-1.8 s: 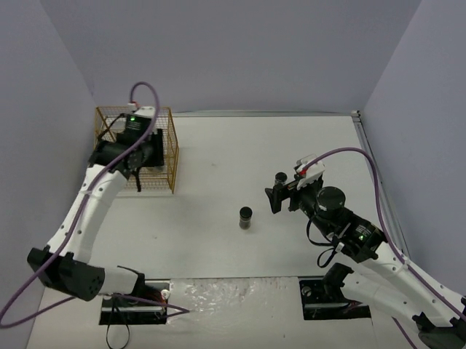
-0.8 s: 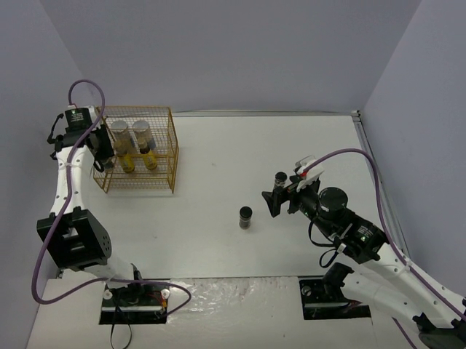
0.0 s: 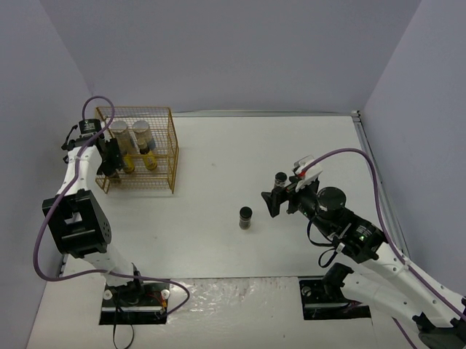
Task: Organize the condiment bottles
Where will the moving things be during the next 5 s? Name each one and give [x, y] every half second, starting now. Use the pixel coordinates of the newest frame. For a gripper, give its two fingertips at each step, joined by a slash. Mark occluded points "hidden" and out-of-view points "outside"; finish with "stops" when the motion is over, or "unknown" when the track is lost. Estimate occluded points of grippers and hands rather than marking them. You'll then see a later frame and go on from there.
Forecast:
black-capped spice jar: [245, 217] [245, 217] [245, 217] [245, 217] [245, 217] [242, 216] [222, 203] [161, 161] [134, 156] [130, 164] [134, 170]
robot's left gripper: [107, 172]/[119, 169] [107, 166]/[132, 159] [199, 171]/[223, 181] [236, 200]/[255, 215] [242, 208]/[256, 218] [242, 209]/[252, 216] [233, 206]/[240, 210] [160, 155]/[170, 156] [125, 149]/[135, 148] [127, 162]/[136, 160] [131, 168]/[140, 166]
robot's right gripper: [263, 192]/[288, 178] [264, 192]/[289, 178] [275, 190]/[300, 176] [293, 190]/[321, 178] [298, 191]/[326, 179] [299, 191]/[326, 180] [299, 191]/[326, 180] [298, 191]/[326, 180] [295, 191]/[323, 180] [294, 192]/[321, 180] [291, 192]/[318, 180]

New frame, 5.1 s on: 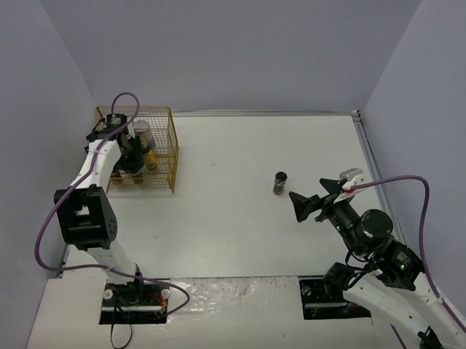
black-capped spice jar: [280, 183] [280, 183] hidden [279, 183] [273, 183] [229, 193] [212, 202] stops
robot's left gripper: [132, 169]/[140, 167] [126, 171]/[144, 167] [131, 173]/[158, 169] [136, 199]/[163, 198] [136, 199]/[163, 198] [134, 199]/[161, 198] [135, 200]/[161, 198] [148, 191]/[174, 190] [188, 182]/[213, 188] [203, 192]/[225, 203] [207, 197]/[222, 204]
robot's right gripper: [290, 192]/[318, 180] [280, 192]/[306, 180] [263, 190]/[289, 184] [268, 179]/[292, 178] [271, 179]/[281, 178] [228, 190]/[235, 185] [206, 202]/[212, 194] [211, 195]/[230, 175] [277, 178]/[305, 170] [287, 180]/[315, 176] [286, 182]/[315, 177]

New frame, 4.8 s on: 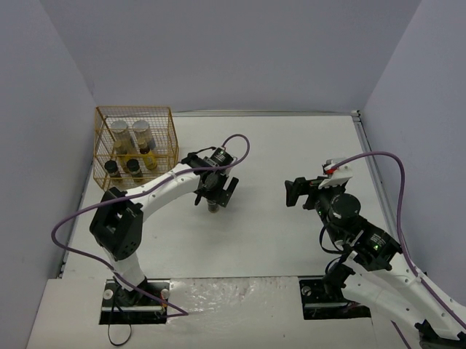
black-capped spice jar: [212, 202] [210, 202] [181, 177] [152, 156] [153, 164] [156, 170] stops
robot's left gripper: [204, 196]/[223, 205] [212, 198]/[219, 202] [194, 173]/[203, 176] [150, 154]/[159, 153] [149, 162]/[158, 162] [154, 170]/[163, 169] [150, 170]/[166, 169] [114, 165]/[145, 160] [97, 200]/[128, 193] [97, 203]/[129, 195] [101, 208]/[131, 200]
robot's right gripper: [287, 182]/[315, 177] [286, 182]/[315, 178] [286, 182]/[315, 178] [285, 183]/[313, 178] [285, 183]/[313, 178] [284, 185]/[312, 180] [284, 185]/[312, 180] [295, 179]/[324, 176] [312, 176]/[342, 175] [321, 178]/[350, 179] [320, 179]/[350, 179]

